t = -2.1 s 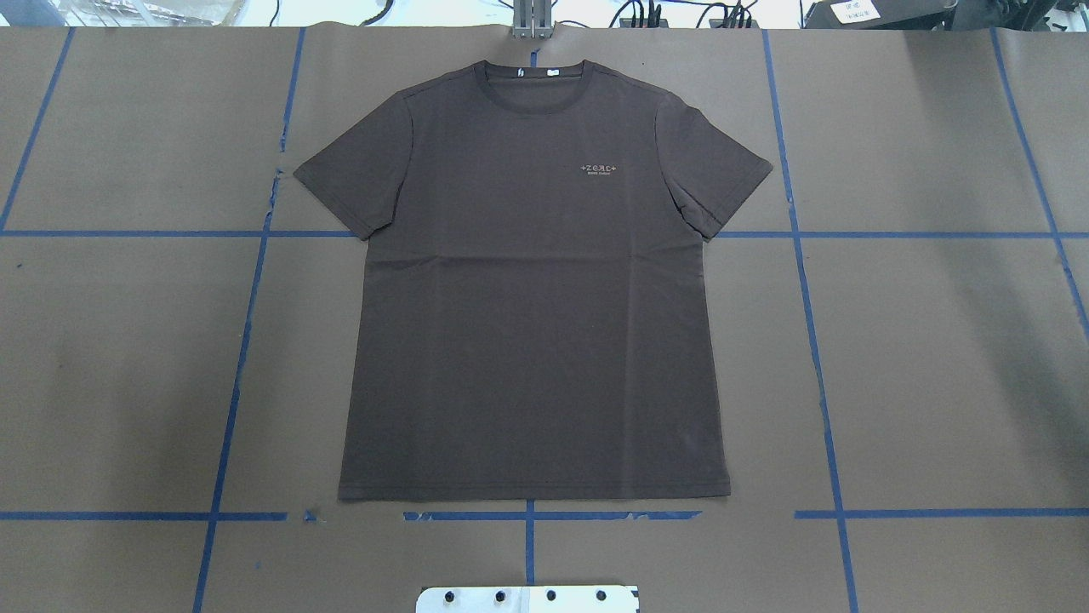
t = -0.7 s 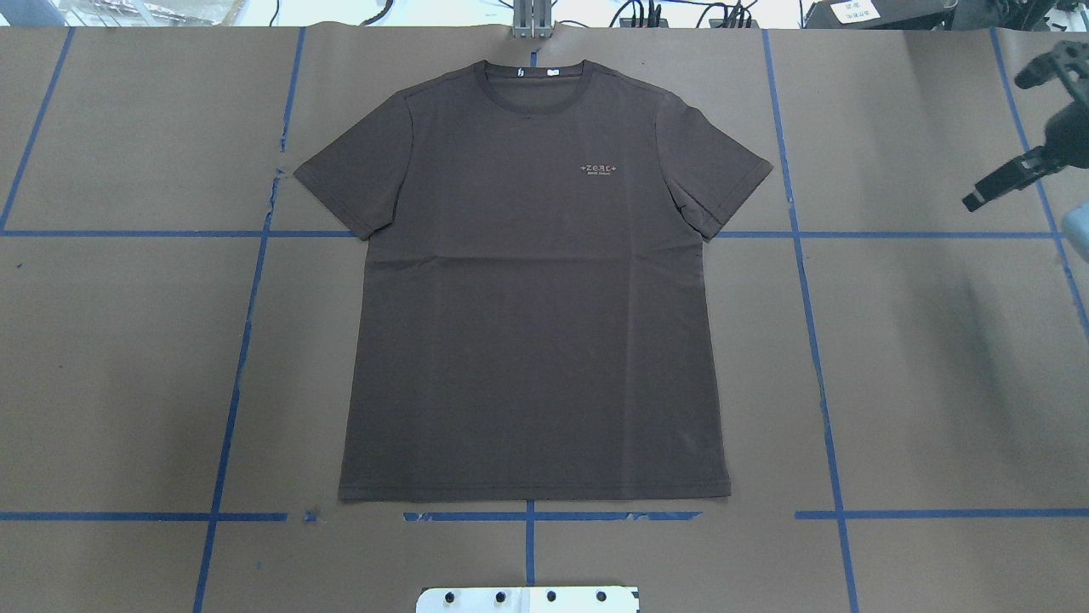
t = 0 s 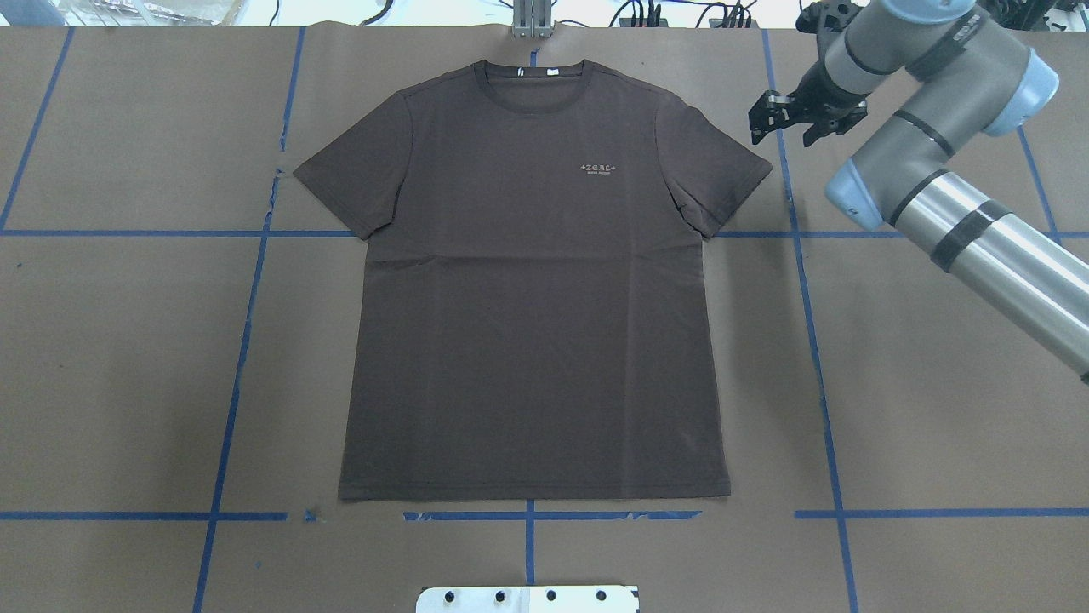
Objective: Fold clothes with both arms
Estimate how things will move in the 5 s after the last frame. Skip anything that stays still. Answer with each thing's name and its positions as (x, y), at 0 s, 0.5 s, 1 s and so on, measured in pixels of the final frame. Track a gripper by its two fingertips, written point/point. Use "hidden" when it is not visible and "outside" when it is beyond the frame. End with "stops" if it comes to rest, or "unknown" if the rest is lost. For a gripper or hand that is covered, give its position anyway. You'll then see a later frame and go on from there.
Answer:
robot's right gripper: (746, 140)/(795, 144) (729, 133)/(773, 145) (735, 145)/(775, 156) (742, 152)/(775, 161) (752, 157)/(766, 161) (745, 155)/(774, 163) (748, 158)/(777, 165) (750, 162)/(776, 169) (758, 165)/(761, 166) (733, 150)/(733, 150) (634, 146)/(634, 147)

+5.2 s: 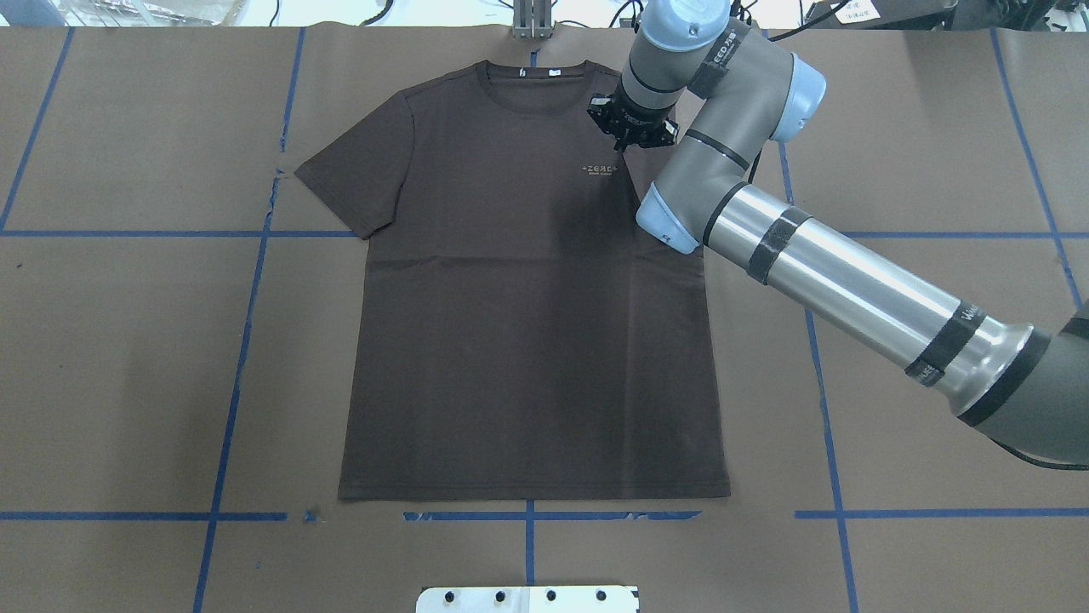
robot's left gripper: outside outside/(13, 161) (182, 130)/(238, 127) (238, 146)/(292, 142) (276, 164)/(313, 163) (285, 170)/(318, 170) (290, 173)/(320, 172) stops
robot's right gripper: (619, 148)/(620, 148) (584, 128)/(623, 143) (628, 137)/(684, 162) (709, 168)/(765, 195) (741, 189)/(797, 217) stops

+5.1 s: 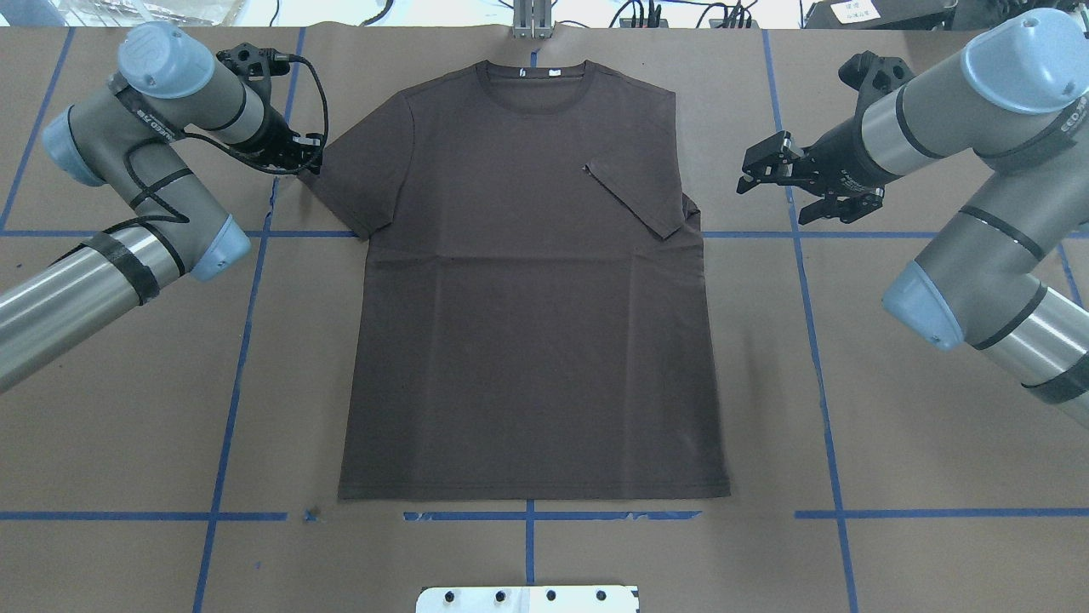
robot's left gripper: (299, 170)/(320, 170) (310, 171)/(310, 171) (308, 168)/(310, 168) (289, 167)/(319, 165) (289, 169)/(319, 167) (292, 170)/(321, 168) (295, 172)/(321, 171) (301, 173)/(320, 172) (344, 155)/(345, 155) (426, 174)/(427, 174) (455, 196)/(470, 192)

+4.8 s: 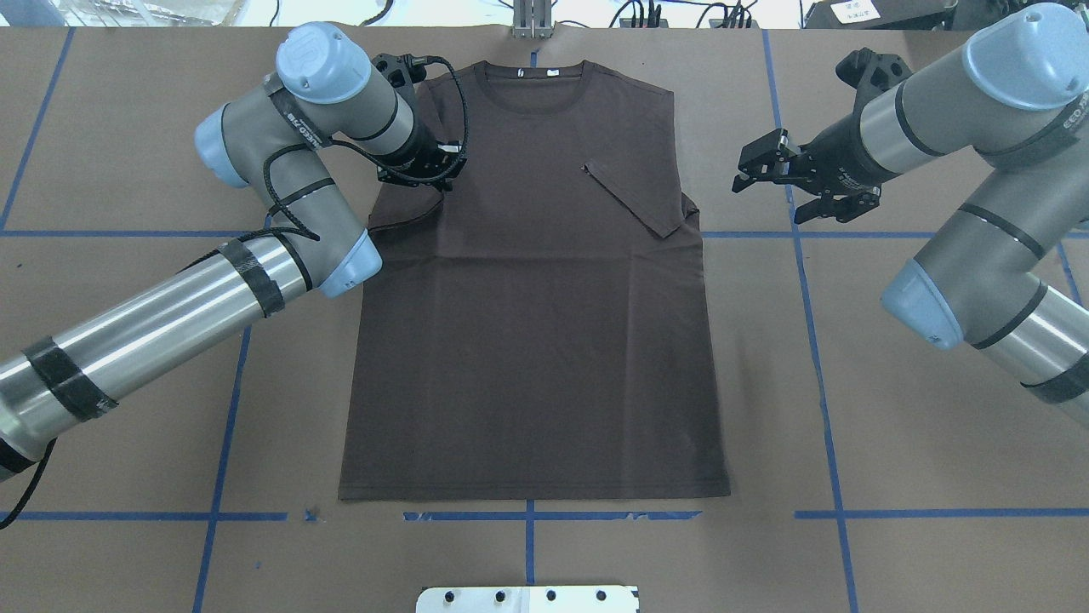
robot's left gripper: (448, 187)/(450, 187) (460, 207)/(503, 194) (436, 246)/(480, 232) (415, 259)/(459, 245) (413, 256)/(457, 242) (413, 256)/(456, 243) (408, 258)/(452, 245) (407, 258)/(450, 244) (402, 262)/(445, 245) (377, 377)/(426, 358) (340, 474)/(396, 452)
robot's right gripper: (736, 188)/(792, 216) (725, 193)/(782, 223) (661, 296)/(717, 335) (675, 434)/(732, 471) (698, 468)/(748, 502) (695, 469)/(743, 501) (704, 472)/(741, 497) (715, 478)/(735, 492) (717, 485)/(718, 486) (724, 488)/(725, 488) (744, 492)/(745, 493)

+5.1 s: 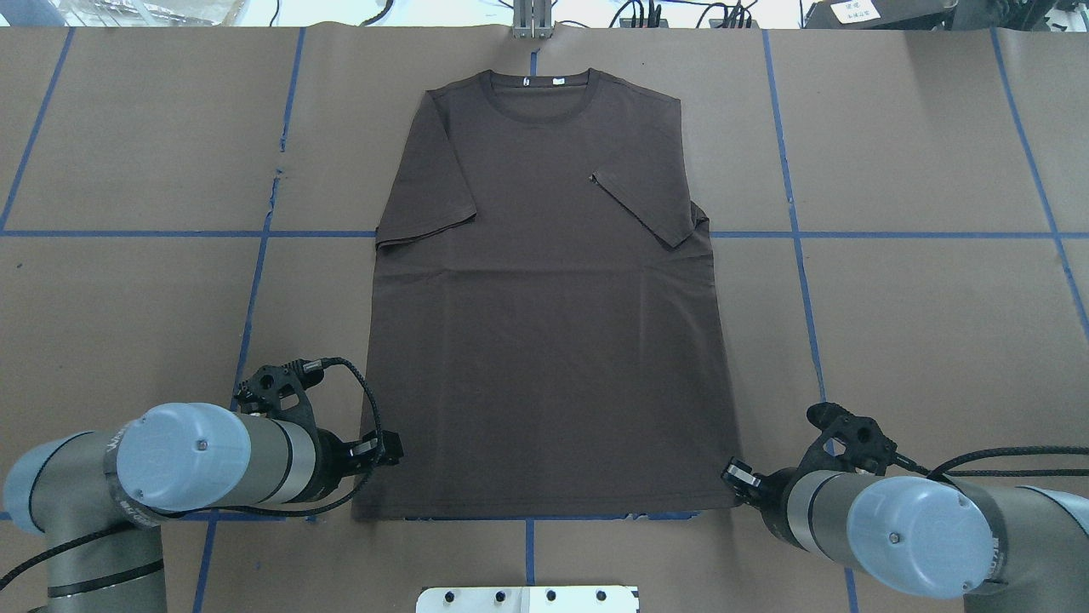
robot's left gripper: (339, 479)/(395, 457) (343, 509)/(394, 490) (339, 519)/(386, 502) (346, 531)/(384, 517) (367, 526)/(368, 526) (366, 524)/(366, 524) (348, 523)/(371, 514) (342, 520)/(373, 509) (343, 519)/(372, 508) stops

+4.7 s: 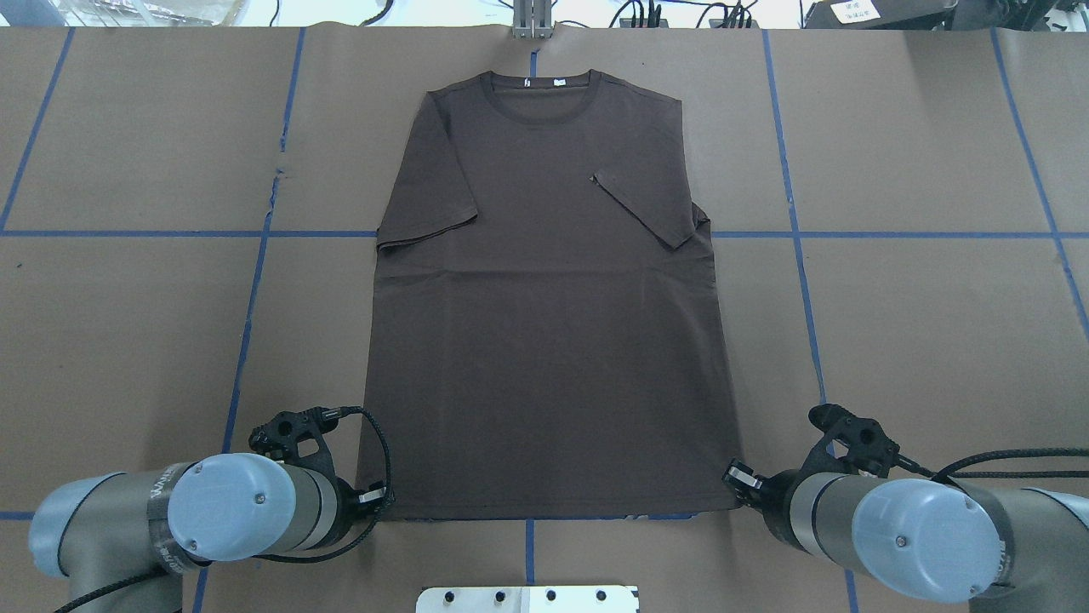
dark brown T-shirt: (546, 306) (546, 306) (547, 309) (550, 344) (546, 342) (544, 304) (543, 265) (539, 250) (534, 242) (529, 234) (529, 233)
robot's left gripper: (347, 517)/(376, 507) (354, 514)/(375, 507) (376, 510)/(377, 510) (358, 547)/(359, 547) (334, 542)/(335, 541) (362, 373)/(364, 372) (371, 223)/(372, 222) (358, 143)/(359, 143) (358, 137)/(360, 137) (355, 140)/(372, 133) (351, 144)/(370, 136)
robot's right gripper: (745, 494)/(746, 495) (745, 494)/(746, 495) (743, 496)/(744, 497) (747, 536)/(748, 537) (760, 500)/(761, 501) (720, 348)/(721, 349) (718, 217)/(719, 217) (708, 160)/(709, 161) (689, 150)/(691, 151) (673, 156)/(687, 162) (674, 228)/(705, 243)

